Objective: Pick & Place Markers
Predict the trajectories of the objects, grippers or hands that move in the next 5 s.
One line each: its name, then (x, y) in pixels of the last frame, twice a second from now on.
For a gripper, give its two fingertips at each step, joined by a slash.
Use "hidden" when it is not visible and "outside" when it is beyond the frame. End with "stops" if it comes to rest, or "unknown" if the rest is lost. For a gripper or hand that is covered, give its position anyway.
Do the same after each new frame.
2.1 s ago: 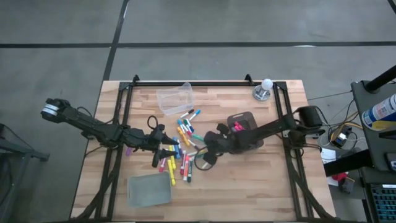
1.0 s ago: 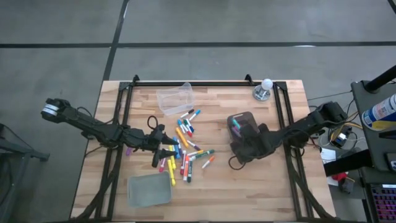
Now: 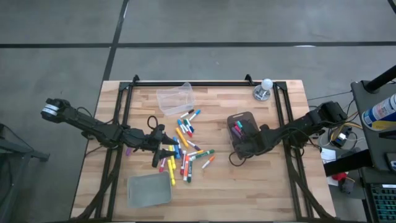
white marker with orange cap: (209, 162) (209, 162) (209, 162) (209, 162) hidden hidden hidden (211, 166) (213, 168) (213, 168) hidden
robot's left gripper: (178, 144)/(178, 152) (178, 144)/(178, 152) (178, 144)/(178, 152) (178, 144)/(178, 152) (178, 144)/(178, 153) (179, 144)/(178, 152) (179, 144)/(178, 152) (179, 144)/(178, 152) (179, 145)/(179, 153) (183, 144)/(183, 152) (188, 146)/(189, 155)
robot's right gripper: (244, 136)/(247, 134) (239, 134)/(243, 131) (222, 140)/(224, 136) (210, 153)/(211, 149) (202, 156)/(202, 153) (202, 156)/(202, 153) (203, 161)/(204, 158) (204, 160)/(204, 157) (202, 156)/(202, 154) (196, 156)/(197, 154) (195, 156)/(196, 154)

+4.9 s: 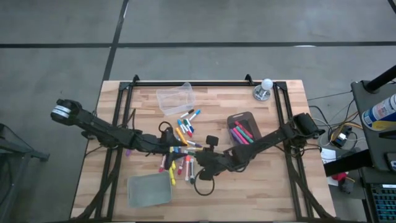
green dry-erase marker: (196, 154) (196, 154) (195, 154) (191, 157) (170, 170) (155, 178) (155, 184) (148, 189) stops
robot's left gripper: (187, 145)/(188, 154) (190, 148)/(191, 156) (190, 152)/(190, 154) (188, 155)/(187, 158) (164, 166)/(163, 169) (147, 174)/(147, 177) (152, 180)/(151, 183) (154, 180)/(152, 187) (169, 169)/(166, 177) stops
robot's right gripper: (195, 156)/(195, 154) (195, 155)/(196, 153) (195, 155)/(196, 153) (196, 159)/(198, 151) (201, 162)/(202, 151) (200, 162)/(202, 151) (200, 162)/(202, 151) (200, 162)/(202, 151) (200, 161)/(202, 151) (191, 164)/(195, 155) (192, 164)/(197, 156)

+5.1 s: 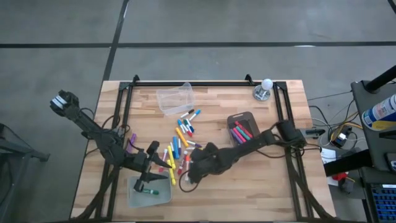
gray marker with black cap: (192, 172) hidden hidden hidden hidden hidden (275, 179) (278, 171) stops
robot's left gripper: (171, 167)/(167, 177) (171, 168)/(167, 177) (171, 168)/(168, 177) (171, 168)/(168, 177) (175, 167)/(173, 176) (185, 155)/(185, 163) (187, 154)/(188, 162) (187, 154)/(188, 162) (177, 163)/(175, 172) (167, 172)/(163, 181) (167, 172)/(163, 181)
robot's right gripper: (192, 165)/(198, 157) (191, 171)/(196, 163) (196, 167)/(197, 164) (197, 162)/(198, 160) (197, 164)/(198, 161) (198, 167)/(198, 167) (200, 165)/(200, 165) (199, 167)/(199, 167) (189, 168)/(191, 163) (186, 169)/(190, 163) (185, 171)/(190, 165)

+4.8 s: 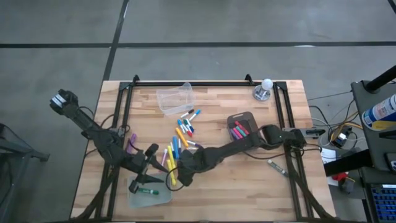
coral dry-erase marker: hidden (191, 167) hidden hidden (194, 160) (186, 164) (186, 163) (184, 162) (178, 162) (158, 175) (150, 180)
robot's left gripper: (167, 172)/(163, 181) (168, 172)/(163, 182) (169, 173)/(165, 182) (171, 169)/(168, 179) (174, 155)/(174, 164) (180, 159)/(179, 169) (183, 160)/(182, 169) (183, 162)/(183, 165) (177, 159)/(176, 162) (158, 172)/(157, 175) (151, 179)/(150, 182)
robot's right gripper: (185, 171)/(190, 164) (193, 168)/(196, 164) (200, 165)/(201, 164) (197, 162)/(197, 160) (193, 162)/(194, 160) (185, 165)/(186, 162) (185, 163)/(185, 161) (184, 164)/(185, 160) (191, 164)/(193, 159) (198, 162)/(200, 157) (198, 163)/(200, 157)

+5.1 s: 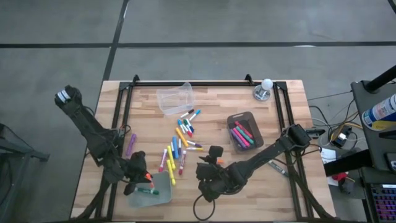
gray marker with black cap: (278, 168) (278, 168) (278, 168) (278, 168) (278, 168) (278, 168) (278, 168) (278, 168) (279, 169) (274, 173) (267, 178)
robot's left gripper: (151, 180)/(151, 182) (154, 178)/(152, 185) (157, 179)/(154, 188) (158, 180)/(154, 189) (161, 168)/(160, 177) (164, 175)/(163, 180) (168, 179)/(167, 184) stops
robot's right gripper: (198, 163)/(200, 157) (199, 163)/(201, 157) (222, 162)/(224, 157) (242, 161)/(244, 158) (240, 160)/(242, 158) (240, 160)/(241, 158) (260, 165)/(264, 160) (274, 168)/(277, 163) (275, 166)/(277, 161) (270, 170)/(272, 167) (257, 176)/(258, 174)

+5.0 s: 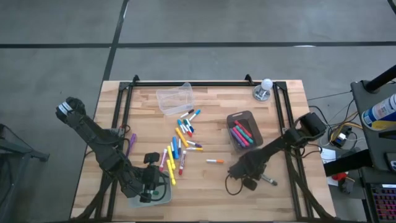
gray marker with black cap: (267, 178) (246, 178) hidden (197, 179) (186, 178) (184, 178) (183, 177) (182, 176) (174, 173) (163, 173) (158, 177)
robot's left gripper: (168, 179)/(167, 184) (168, 179)/(168, 184) (171, 179)/(170, 184) (178, 174)/(177, 180) (180, 173)/(179, 179) (186, 174)/(186, 182) (186, 176)/(186, 182) (184, 176)/(184, 178) (173, 172)/(173, 174) (160, 173)/(160, 175) (157, 182)/(157, 184)
robot's right gripper: (257, 176)/(258, 174) (231, 176)/(232, 174) (211, 176)/(211, 173) (192, 182)/(192, 179) (184, 181)/(184, 177) (182, 179)/(181, 175) (181, 179)/(181, 176) (184, 180)/(183, 175) (188, 180)/(187, 174) stops

